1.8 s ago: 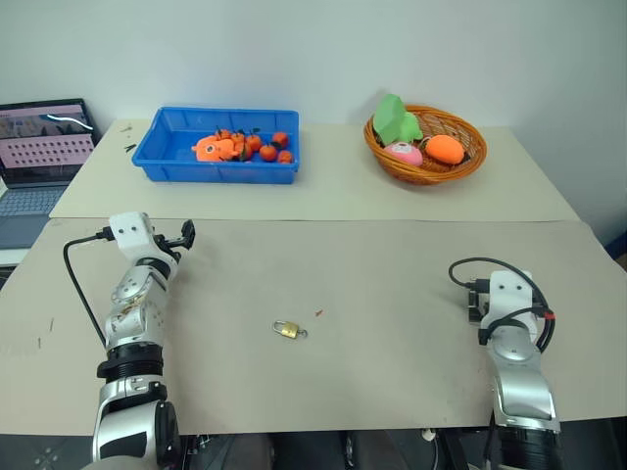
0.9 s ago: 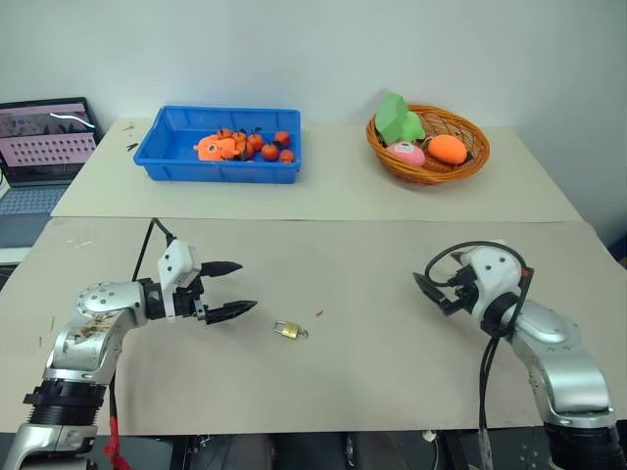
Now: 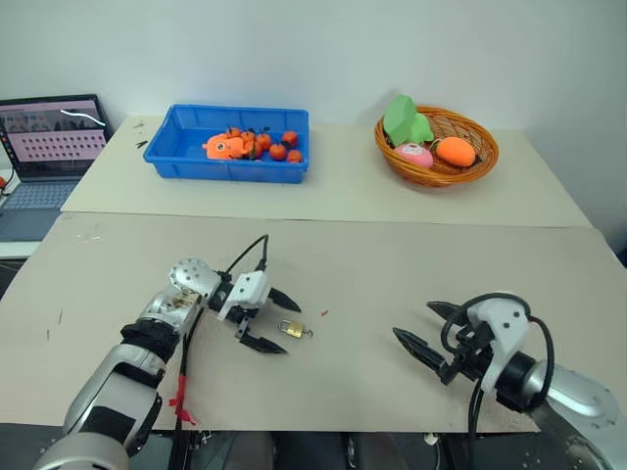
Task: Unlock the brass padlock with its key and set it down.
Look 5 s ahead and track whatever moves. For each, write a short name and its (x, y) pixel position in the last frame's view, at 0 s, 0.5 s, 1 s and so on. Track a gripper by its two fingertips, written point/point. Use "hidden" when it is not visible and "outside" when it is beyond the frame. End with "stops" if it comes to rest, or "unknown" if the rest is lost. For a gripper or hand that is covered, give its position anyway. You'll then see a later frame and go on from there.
brass padlock: (292, 328) (295, 328) (298, 327) (299, 327) (279, 302) (270, 288) (275, 283) (279, 278) stops
small silver key: (308, 333) (311, 332) (313, 332) (313, 332) (295, 306) (287, 292) (293, 286) (297, 280) stops
left gripper: (302, 311)/(288, 352) (306, 311)/(292, 352) (311, 311)/(296, 352) (312, 324)/(305, 341) (293, 298)/(289, 314) (283, 283)/(281, 300) (288, 277)/(287, 294) (293, 272)/(292, 289) stops
right gripper: (393, 328)/(426, 304) (379, 344)/(408, 314) (364, 360)/(390, 324) (365, 359)/(391, 323) (369, 353)/(388, 311) (354, 325)/(358, 285) (323, 298)/(322, 262) (303, 297)/(303, 259) (303, 285)/(303, 271) (301, 279)/(301, 275) (295, 285)/(295, 281)

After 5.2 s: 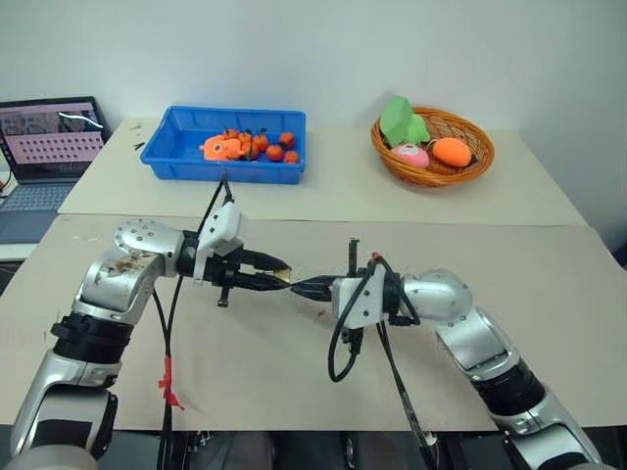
right gripper: (291, 289)/(291, 286) (293, 283)/(293, 272) (296, 276)/(296, 254) (296, 278)/(295, 256) (291, 279)/(290, 258) (291, 273)/(291, 269) (292, 281)/(292, 278) (292, 284)/(291, 272) (289, 284)/(287, 258) (284, 279)/(280, 256) (279, 277)/(277, 259)

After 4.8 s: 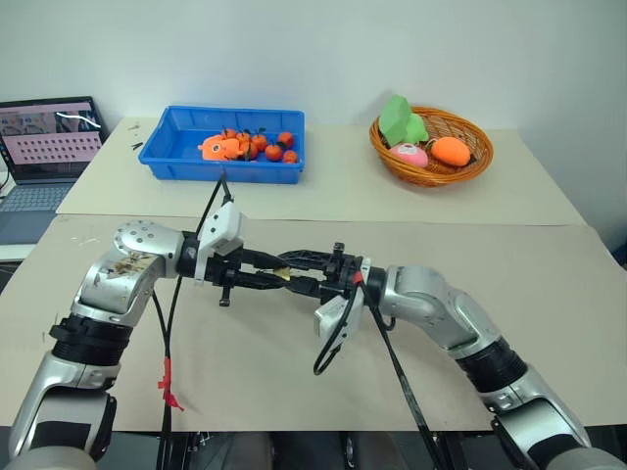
brass padlock: (276, 272) (276, 268) (277, 268) (277, 268) (281, 260) (285, 253) stops
small silver key: (294, 273) (294, 270) (295, 270) (295, 270) (300, 262) (306, 255) stops
left gripper: (290, 265)/(290, 283) (290, 259)/(289, 277) (291, 259)/(290, 277) (291, 259)/(290, 277) (278, 242)/(284, 267) (265, 225)/(277, 258) (265, 230)/(270, 243) (278, 236)/(278, 239) (286, 235)/(286, 238) stops
right gripper: (280, 280)/(276, 257) (278, 272)/(277, 263) (279, 273)/(278, 263) (279, 273)/(278, 263) (284, 265)/(284, 255) (289, 258)/(289, 247) (290, 258)/(290, 247) (289, 258)/(289, 247) (291, 260)/(290, 249) (292, 260)/(292, 249) (292, 257)/(293, 245)

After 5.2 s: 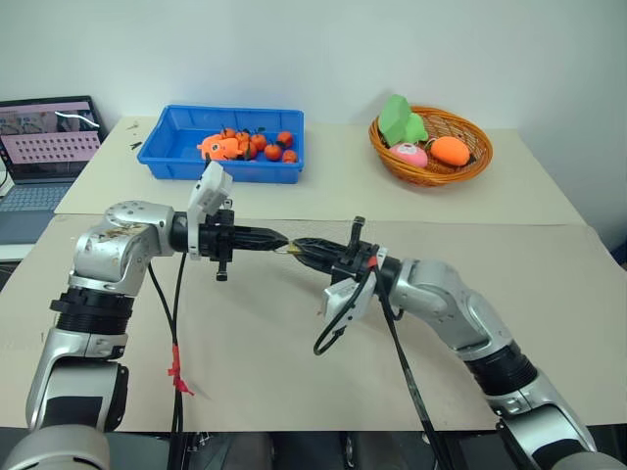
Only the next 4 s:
brass padlock: (289, 248) (291, 234) (294, 235) (307, 237) (317, 271) (311, 305) (312, 308) (316, 310) (318, 310)
small silver key: (310, 251) (311, 238) (314, 243) (325, 245) (333, 277) (327, 308) (328, 311) (332, 312) (334, 312)
left gripper: (288, 239)/(288, 242) (288, 238)/(288, 241) (287, 241)/(287, 244) (275, 255)/(275, 258) (264, 274)/(264, 277) (251, 298)/(251, 301) (256, 303)/(256, 306) (262, 300)/(262, 303) (267, 296)/(267, 299)
right gripper: (292, 253)/(293, 241) (294, 239)/(295, 227) (296, 245)/(297, 233) (307, 246)/(309, 236) (316, 278)/(317, 268) (310, 311)/(311, 302) (312, 316)/(315, 288) (340, 320)/(348, 297) (356, 299)/(374, 284)

